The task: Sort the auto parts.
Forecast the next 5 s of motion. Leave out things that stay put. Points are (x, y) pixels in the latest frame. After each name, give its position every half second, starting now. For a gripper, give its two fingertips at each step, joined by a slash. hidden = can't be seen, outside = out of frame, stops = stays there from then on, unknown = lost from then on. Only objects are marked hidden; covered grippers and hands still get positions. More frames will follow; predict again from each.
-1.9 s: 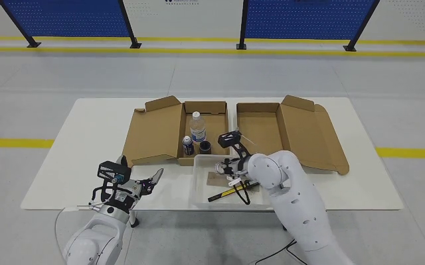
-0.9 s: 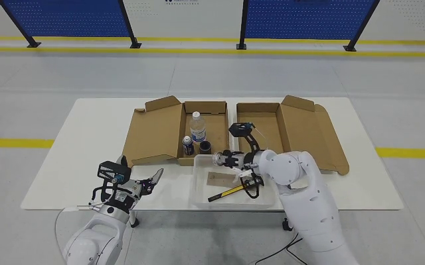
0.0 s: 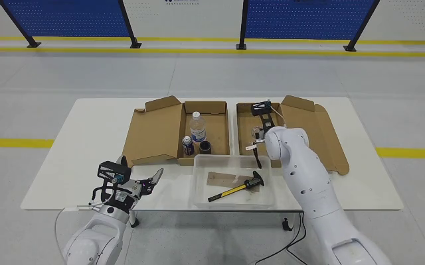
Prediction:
white tape roll: (256, 132) hidden hidden (280, 153) stops
yellow and black hammer: (238, 187) (238, 187) (238, 187) (238, 187) (238, 187) (238, 187) (238, 187) (238, 189) (237, 188) (233, 185) (226, 182)
robot's right gripper: (262, 133)/(263, 133) (283, 148)/(284, 148) (273, 143)/(287, 141) (251, 157)/(262, 144) (250, 184)/(255, 168) (250, 190)/(252, 175) (249, 193)/(250, 178) (248, 191)/(248, 178) (247, 190)/(247, 179) (243, 188)/(243, 179) (235, 188)/(237, 179)

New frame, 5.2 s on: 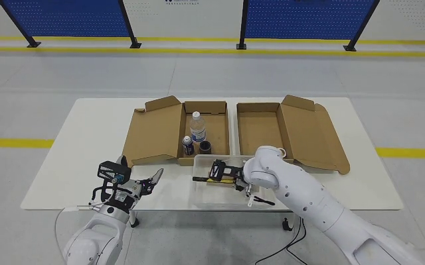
yellow and black hammer: (224, 181) (220, 168) (220, 151) (226, 138) (232, 124) (251, 123) (265, 127) (254, 138) stops
robot's right gripper: (234, 186)/(236, 178) (227, 178)/(232, 170) (215, 169)/(220, 165) (214, 162)/(219, 159) (225, 142)/(231, 140) (256, 125)/(265, 126) (262, 139)/(271, 141) (250, 122)/(280, 132) (272, 117)/(305, 129) (292, 142)/(327, 144) (298, 149)/(334, 147)

